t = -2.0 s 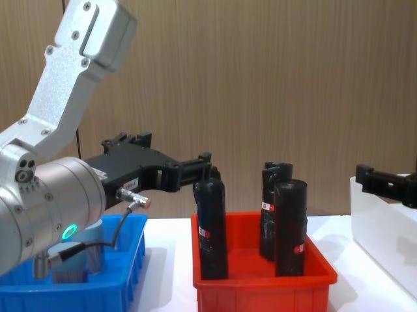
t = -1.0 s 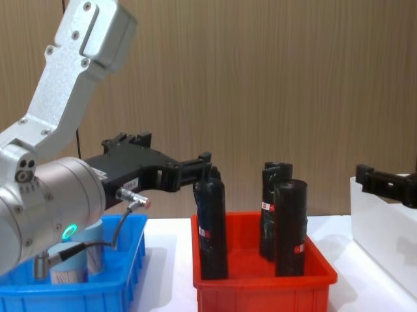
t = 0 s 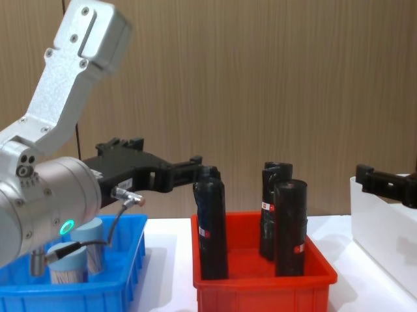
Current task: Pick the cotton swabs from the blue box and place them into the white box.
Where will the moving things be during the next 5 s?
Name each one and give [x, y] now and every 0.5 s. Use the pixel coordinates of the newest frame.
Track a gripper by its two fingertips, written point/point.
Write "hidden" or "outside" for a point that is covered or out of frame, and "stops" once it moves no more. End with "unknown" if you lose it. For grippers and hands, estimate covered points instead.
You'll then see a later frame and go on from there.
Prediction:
cotton swab jar with blue lid: [68, 272] [68, 272] [68, 272] [68, 272] [68, 272] [68, 272] [68, 272] [89, 239] [109, 205] [129, 172] [186, 138]
left gripper: [198, 169]/[139, 148] [169, 184]/[112, 169] [137, 202]/[79, 192] [109, 222]/[52, 215] [94, 239]/[38, 234] [87, 246]/[34, 242] [87, 252]/[36, 248] [106, 219]/[62, 214] [125, 187]/[88, 180] [145, 155]/[114, 146] [201, 116]/[171, 108]

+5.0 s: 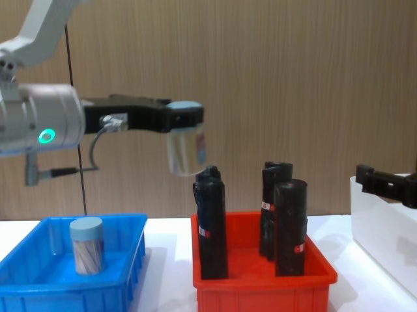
cotton swab jar with blue lid: [186, 138] [232, 131] [266, 123] [275, 119] [280, 117] [281, 117] [282, 117] [282, 117] [281, 117] stops
left gripper: [201, 116]/[171, 108] [246, 103]/[220, 99] [280, 92]/[255, 90] [290, 87]/[266, 86] [295, 85]/[271, 83] [297, 84]/[272, 83] [297, 84]/[272, 83] [297, 84]/[272, 83] [297, 84]/[272, 83] [297, 84]/[269, 82] [302, 83]/[258, 79]
right gripper: [360, 175]/[416, 166] [360, 175]/[416, 166] [360, 175]/[416, 166] [350, 176]/[409, 162] [328, 168]/[384, 148] [303, 152]/[355, 131] [281, 141]/[331, 124] [263, 136]/[312, 120] [252, 137]/[299, 122] [253, 138]/[285, 127] [253, 137]/[283, 127]

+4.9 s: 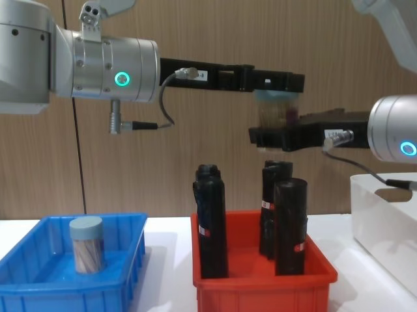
cotton swab jar with blue lid: [277, 115] [283, 118] [324, 135] [397, 142] hidden hidden hidden hidden hidden hidden hidden
left gripper: [302, 83]/[259, 79] [302, 83]/[254, 78] [302, 83]/[254, 78] [302, 83]/[254, 78] [302, 83]/[254, 78] [302, 83]/[254, 78] [302, 83]/[254, 78] [298, 90]/[250, 85] [280, 117]/[234, 109] [259, 141]/[212, 125] [238, 157]/[186, 136]
right gripper: [252, 136]/[281, 126] [259, 140]/[289, 130] [301, 154]/[332, 143] [372, 161]/[405, 151] outside outside outside outside outside [395, 179]/[416, 169] [371, 178]/[416, 168]

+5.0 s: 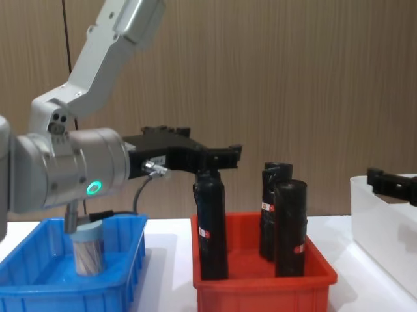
left gripper: [238, 157]/[186, 136] [218, 164]/[161, 142] [210, 165]/[151, 143] [207, 166]/[147, 143] stops
right gripper: [371, 178]/[416, 168] [360, 175]/[416, 166] [360, 175]/[416, 166] [353, 178]/[408, 168] [343, 182]/[394, 171] [333, 186]/[380, 174] [319, 190]/[360, 177] [307, 192]/[343, 179] [297, 194]/[330, 180] [293, 193]/[324, 180] [290, 193]/[319, 181]

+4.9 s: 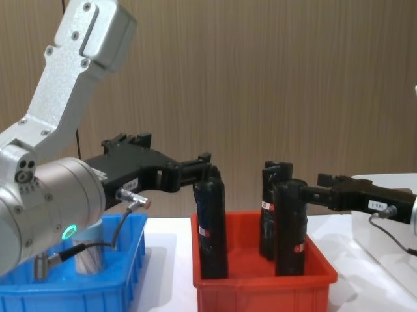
black garbage bag roll: [290, 233] [290, 233] [289, 233] [289, 233] [291, 228] [296, 192] [325, 163] [376, 147] hidden hidden hidden
right gripper: [291, 192]/[321, 181] [285, 194]/[313, 182] [276, 196]/[300, 185] [274, 198]/[295, 188] [276, 193]/[296, 184] [285, 155]/[306, 146] [311, 123]/[333, 114] [359, 106]/[383, 98] outside outside outside

